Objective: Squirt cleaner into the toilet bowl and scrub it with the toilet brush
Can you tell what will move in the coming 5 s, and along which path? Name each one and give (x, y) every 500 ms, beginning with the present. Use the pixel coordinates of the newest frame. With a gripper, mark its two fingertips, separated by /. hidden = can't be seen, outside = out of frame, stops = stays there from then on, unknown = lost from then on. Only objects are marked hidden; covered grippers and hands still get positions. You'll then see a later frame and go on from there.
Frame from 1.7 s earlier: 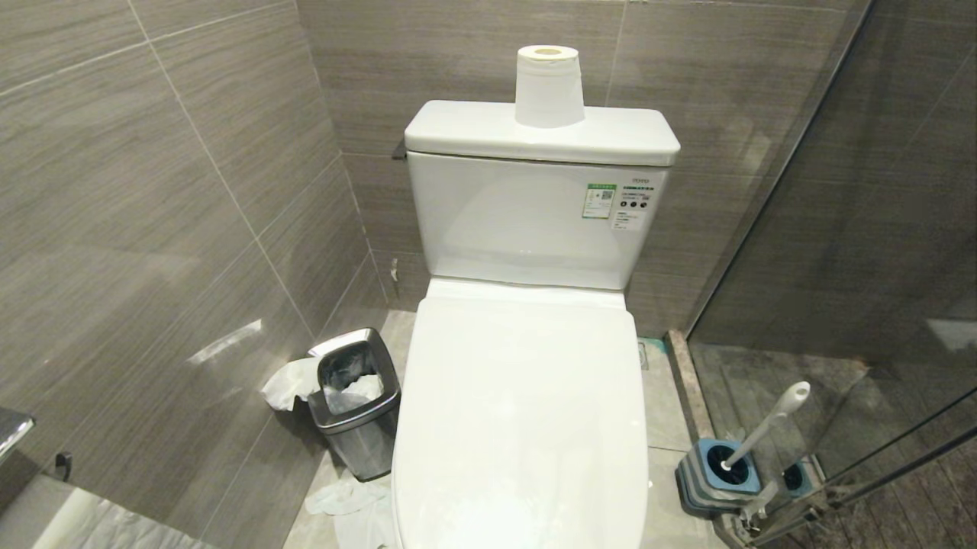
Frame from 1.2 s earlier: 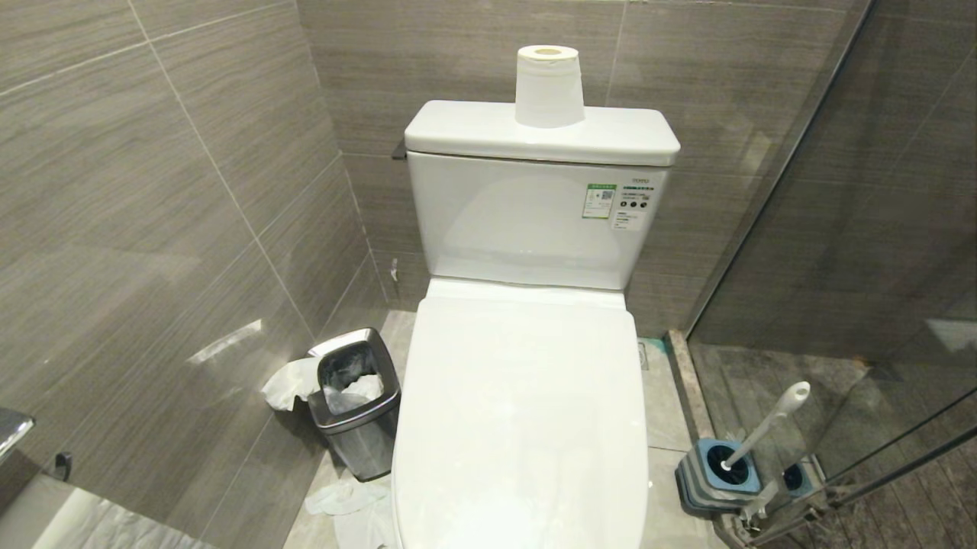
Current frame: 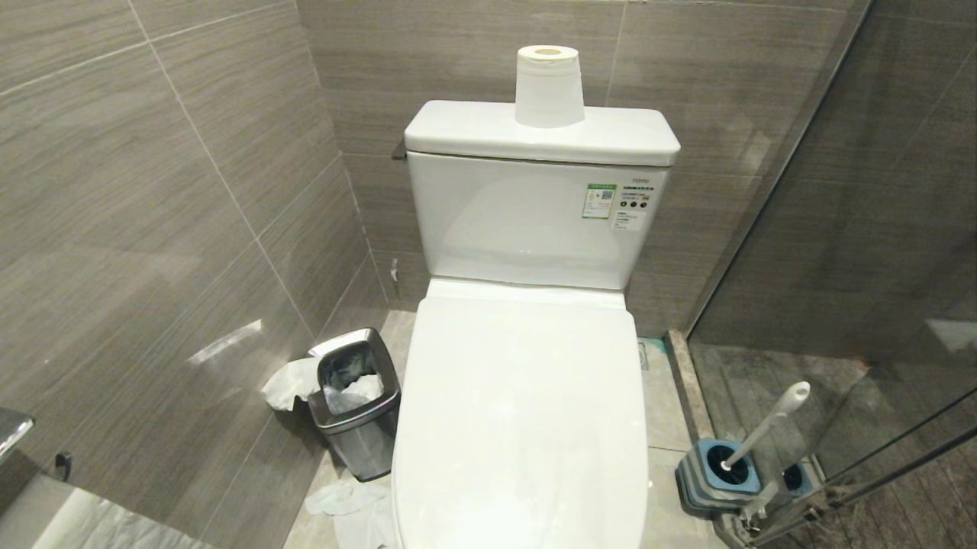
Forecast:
robot's left gripper: outside outside outside (14, 317)/(17, 318) (179, 228)/(181, 228) (226, 188)/(228, 189) (270, 153)/(272, 153) (282, 146)/(284, 146) (319, 154)/(320, 154) (355, 192)/(356, 191) (362, 222)/(362, 221)

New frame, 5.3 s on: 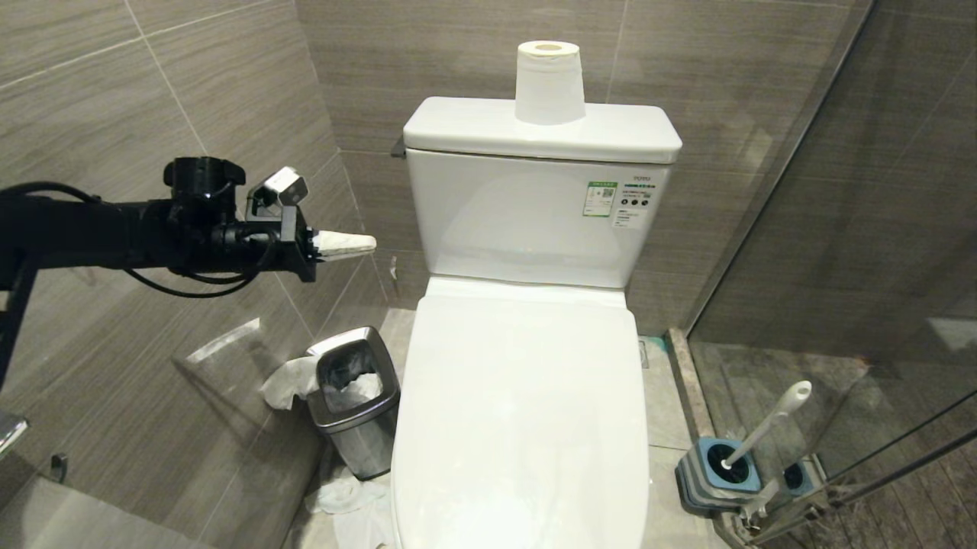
robot's left gripper: (373, 246)/(373, 245) (389, 297)/(389, 296) (374, 337)/(374, 336) (372, 352)/(372, 351) (367, 343)/(367, 343) (367, 342)/(367, 341) (367, 338)/(367, 338) (368, 335)/(368, 334) (367, 345)/(367, 344) (354, 379)/(354, 379) (348, 411)/(348, 411)

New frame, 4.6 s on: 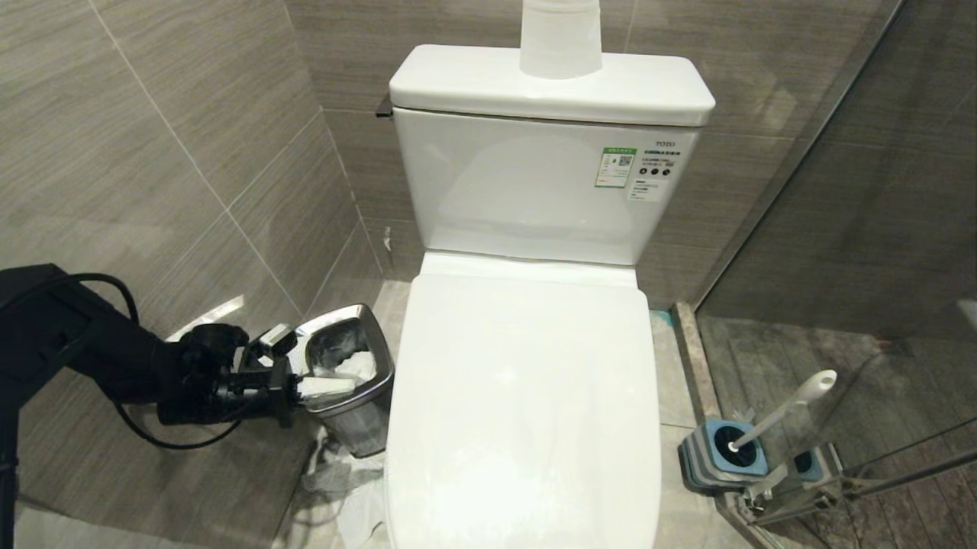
robot's left gripper: (352, 390)/(352, 389) (348, 419)/(348, 419) (351, 450)/(351, 448) (356, 458)/(353, 446) (366, 471)/(370, 466) (375, 482)/(386, 483) (379, 497)/(391, 499) (385, 501)/(397, 505) (386, 499)/(403, 508) (387, 498)/(408, 511) (385, 488)/(410, 505)

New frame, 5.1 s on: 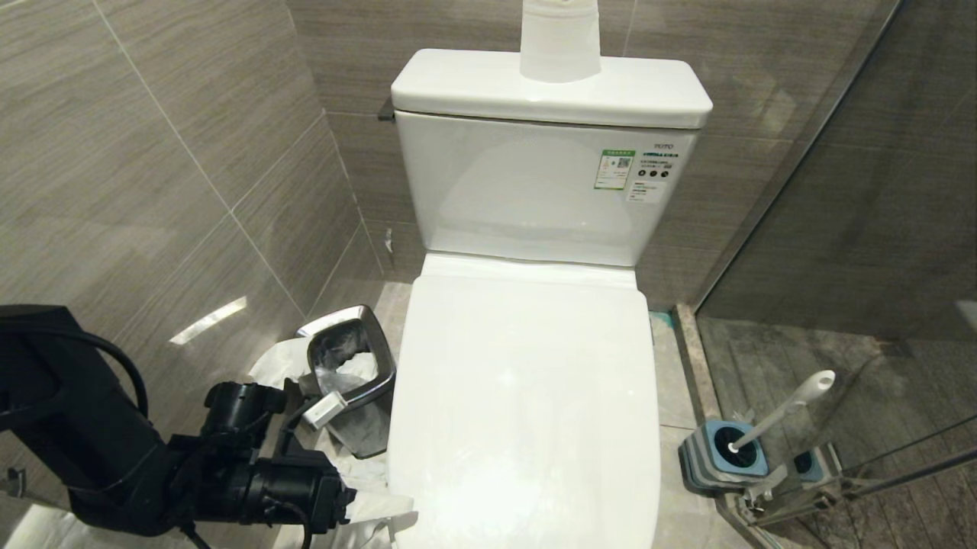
white toilet lid: (524, 438) (525, 438) (527, 439) (528, 439) (530, 439) (533, 434) (535, 422) (538, 410) (542, 389) (545, 343) (550, 297)
white toilet seat: hidden hidden hidden hidden hidden hidden hidden (539, 422) (542, 407) (545, 364) (550, 319)
robot's left gripper: (385, 489)/(410, 506) (399, 502)/(415, 524) (411, 512)/(407, 529) (410, 504)/(394, 519) (410, 493)/(388, 516) (406, 480)/(369, 513) (409, 445)/(368, 486) (409, 420)/(365, 466) (406, 389)/(360, 430) (406, 348)/(357, 382) (406, 312)/(355, 335)

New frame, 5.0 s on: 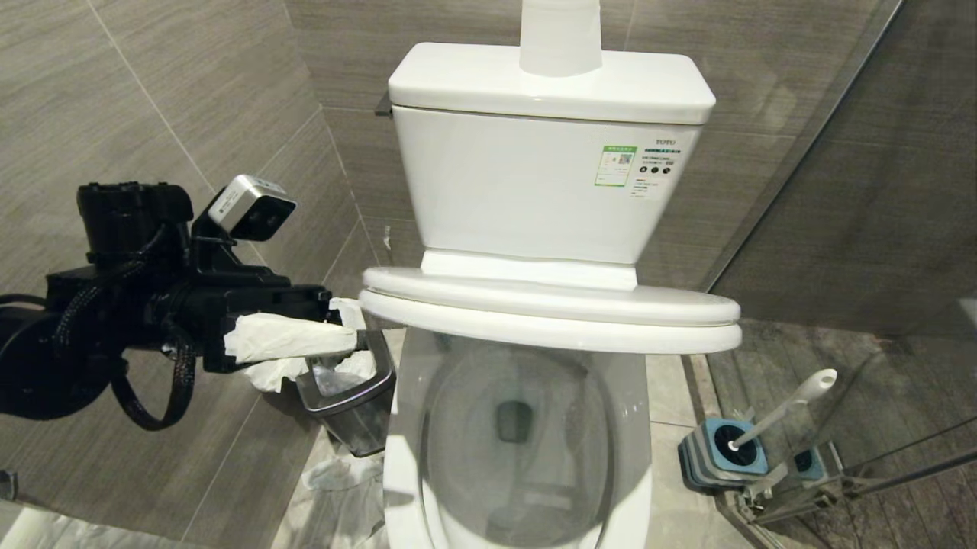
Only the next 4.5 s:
white toilet lid: (550, 297) (554, 239) (556, 182) (556, 137) (553, 120) (551, 120) stops
white toilet seat: (550, 319) (554, 258) (556, 198) (556, 149) (553, 129) stops
robot's left gripper: (406, 312)/(355, 335) (407, 274)/(356, 288) (410, 215)/(384, 193) (416, 164)/(420, 127) (407, 124)/(426, 79) (410, 115)/(439, 69) (422, 117)/(460, 80) (435, 118)/(480, 88) (431, 105)/(475, 66) (411, 76)/outside

